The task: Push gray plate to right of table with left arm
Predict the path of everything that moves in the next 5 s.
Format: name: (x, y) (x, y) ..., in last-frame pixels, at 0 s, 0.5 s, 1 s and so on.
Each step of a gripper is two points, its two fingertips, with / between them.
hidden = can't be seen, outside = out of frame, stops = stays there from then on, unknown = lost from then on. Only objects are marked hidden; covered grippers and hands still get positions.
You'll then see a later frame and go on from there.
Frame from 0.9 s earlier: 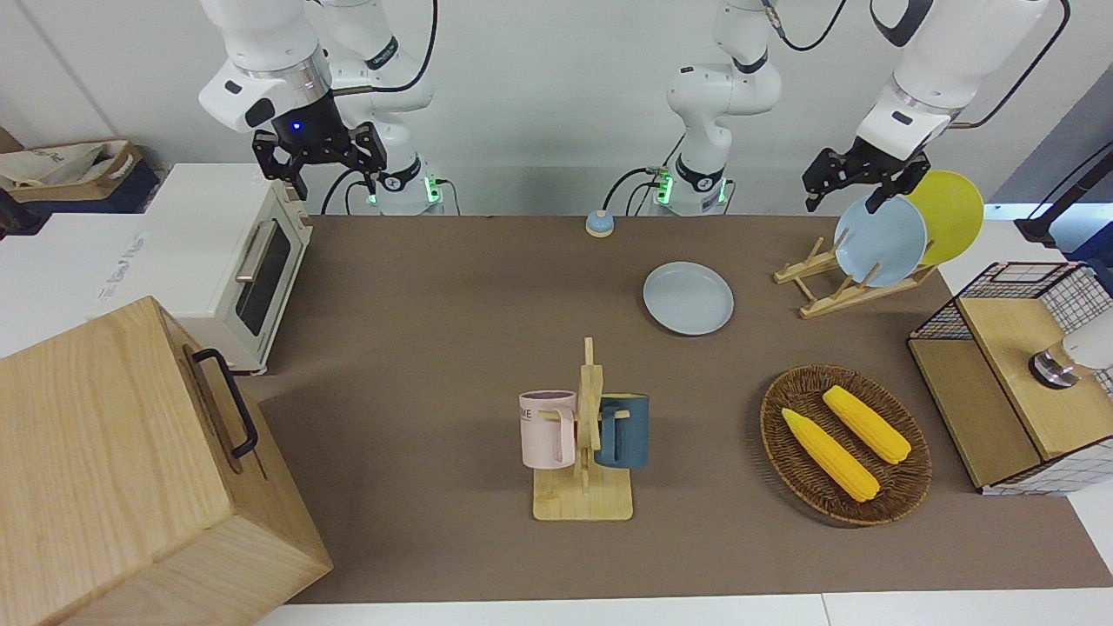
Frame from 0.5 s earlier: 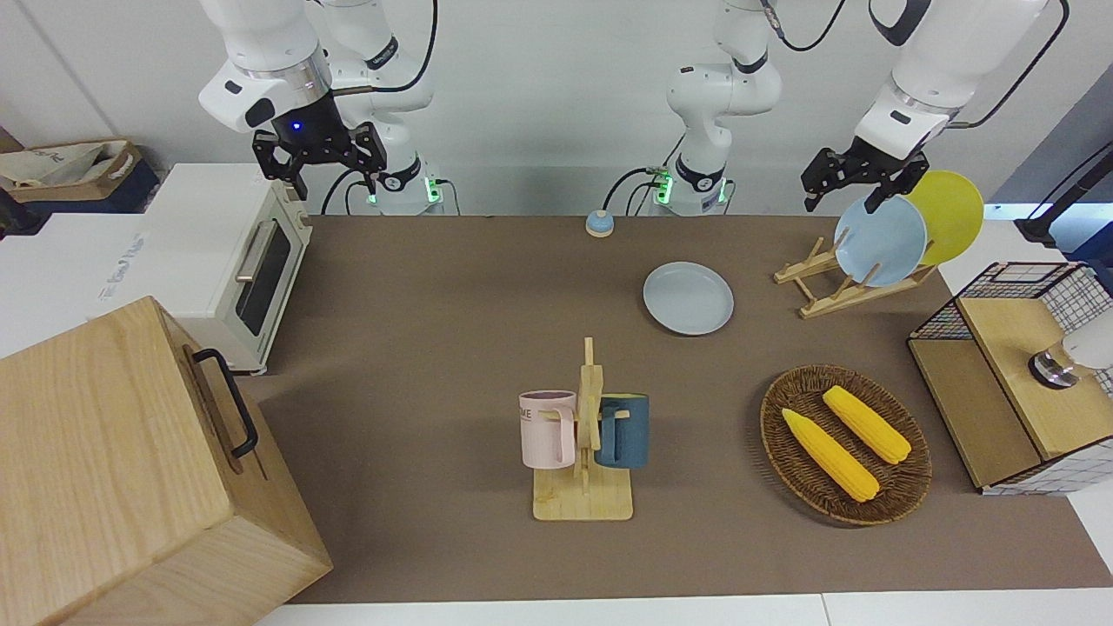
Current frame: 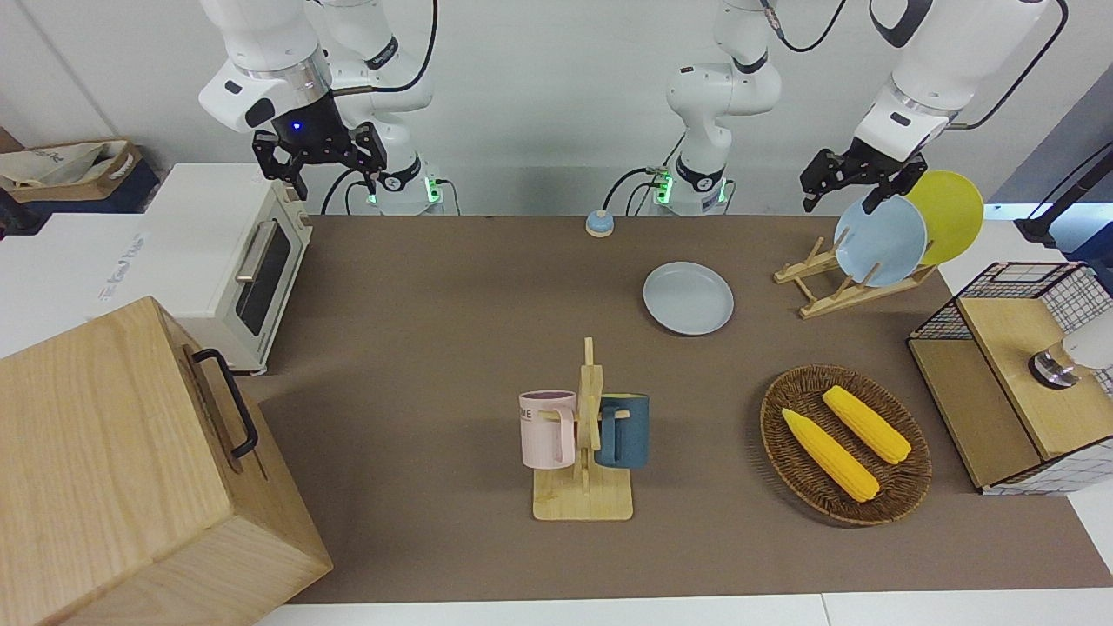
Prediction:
gray plate: (689, 297) (689, 297) (689, 297) (689, 297) (689, 297) (689, 297) (689, 297) (677, 297) (661, 296) (629, 296) (565, 296)
right gripper: (807, 210)/(868, 212) (793, 223)/(850, 223) (767, 250)/(817, 252) (740, 274)/(786, 274) (728, 284)/(766, 284) (724, 289)/(752, 289) (721, 293)/(738, 293) (710, 294)/(722, 294) (696, 295)/(705, 295) (666, 295)/(672, 295) (601, 293)/(608, 293)

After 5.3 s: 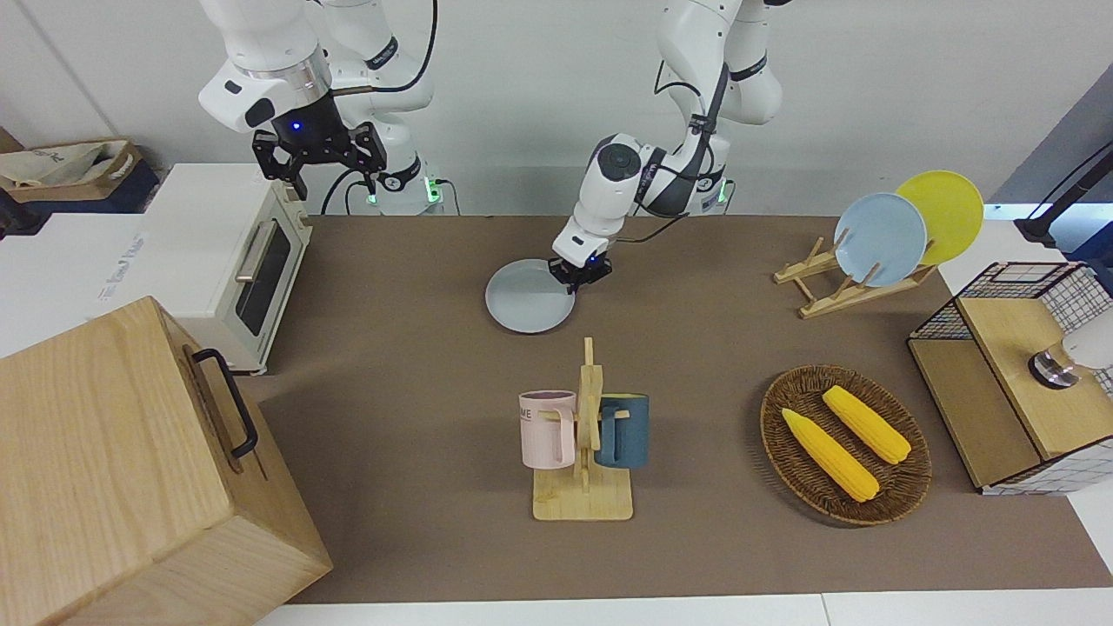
gray plate: (530, 296) (486, 294) (464, 299) stops
right gripper: (567, 292)/(574, 292) (525, 292)/(531, 292) (505, 297)/(512, 297) (497, 299)/(504, 299) (491, 299)/(520, 299) (512, 295)/(555, 294) (553, 288)/(599, 285) (607, 277)/(656, 275) (713, 254)/(765, 257) (769, 242)/(824, 248) (798, 238)/(855, 241)

